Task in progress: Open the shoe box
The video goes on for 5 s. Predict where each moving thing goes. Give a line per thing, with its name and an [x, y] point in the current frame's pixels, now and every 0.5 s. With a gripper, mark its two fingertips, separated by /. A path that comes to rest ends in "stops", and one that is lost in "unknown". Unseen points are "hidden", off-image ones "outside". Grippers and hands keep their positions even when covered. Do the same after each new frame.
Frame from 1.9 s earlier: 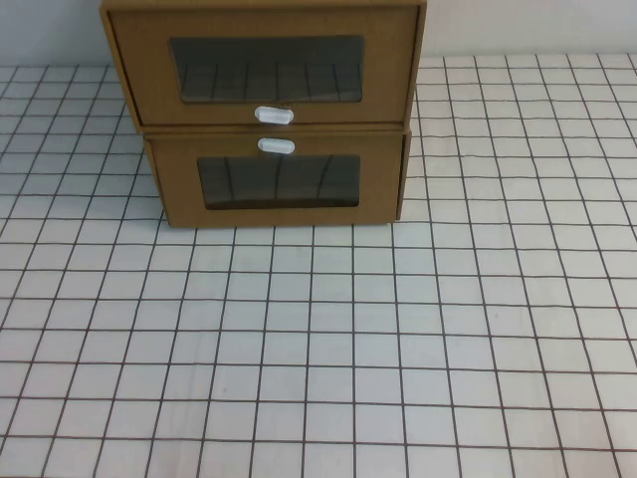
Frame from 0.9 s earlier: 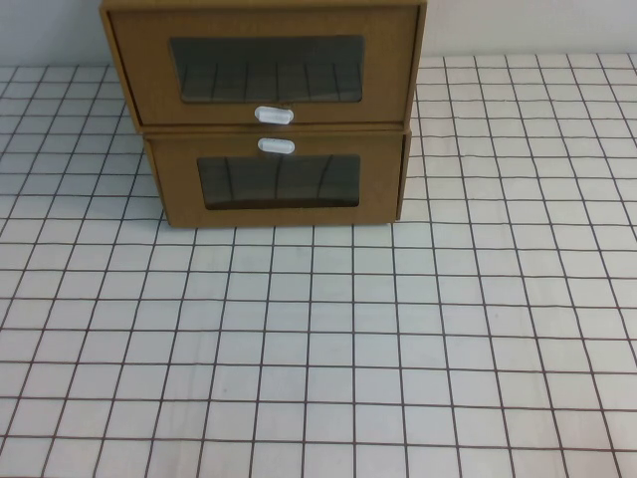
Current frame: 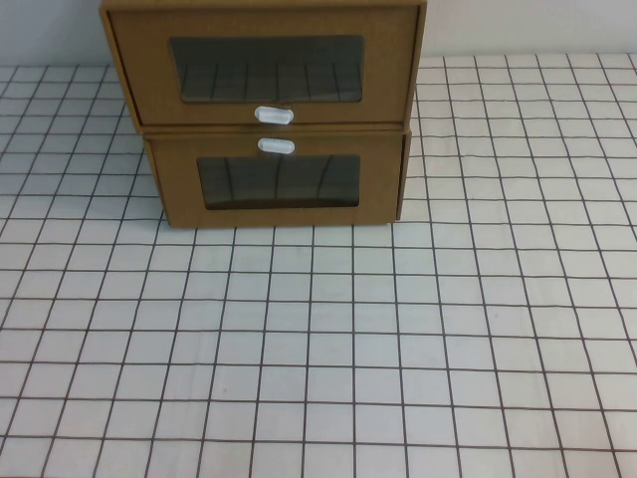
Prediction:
right gripper: outside outside outside outside outside outside outside [575, 294]/[575, 319] [370, 258]/[369, 303] [319, 181]/[310, 226] [286, 133]/[274, 175]

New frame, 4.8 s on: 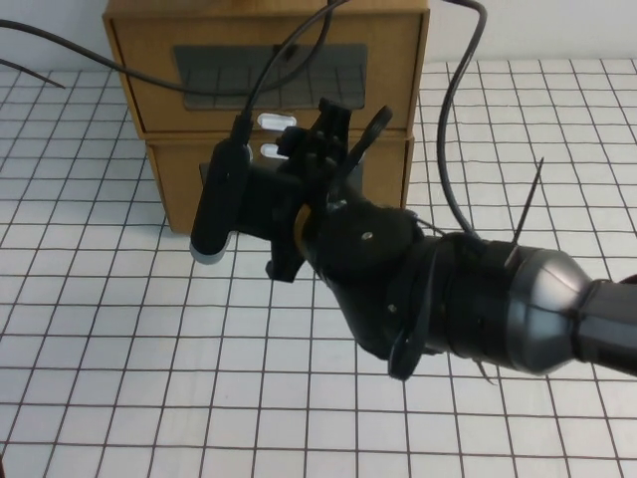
brown cardboard shoe box drawer with window and white handle: [269, 75] [269, 77] [270, 80] [269, 80] [268, 79] [268, 79] [270, 81] [271, 82] [269, 86] [265, 97] [264, 132]
right gripper: [288, 135]/[275, 179] [284, 129]/[273, 169] [281, 122]/[272, 159] [276, 119]/[270, 152] [273, 118]/[268, 147] [271, 119]/[268, 142] [271, 120]/[268, 140] [271, 122]/[269, 138] [269, 134]/[267, 149] [265, 163]/[263, 179] [264, 236]/[262, 253]

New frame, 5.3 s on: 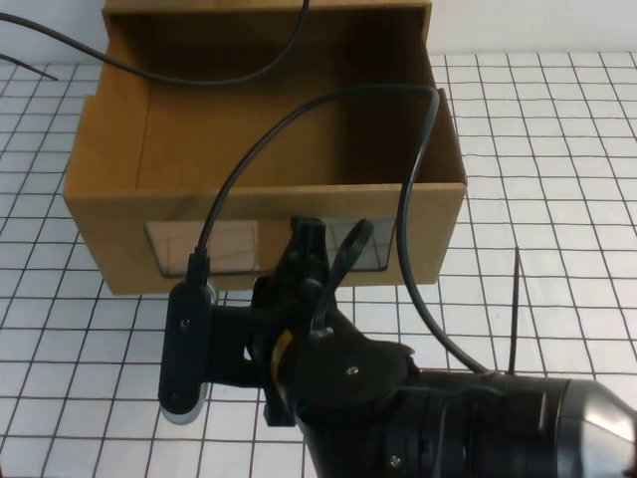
left gripper: outside outside outside [46, 2]/[44, 20] outside [5, 393]/[21, 397] [8, 396]/[24, 400] [13, 399]/[29, 403] stops
right gripper: [265, 283]/[263, 300] [287, 288]/[277, 317] [363, 196]/[351, 220] [570, 119]/[573, 146] outside outside outside outside outside outside outside

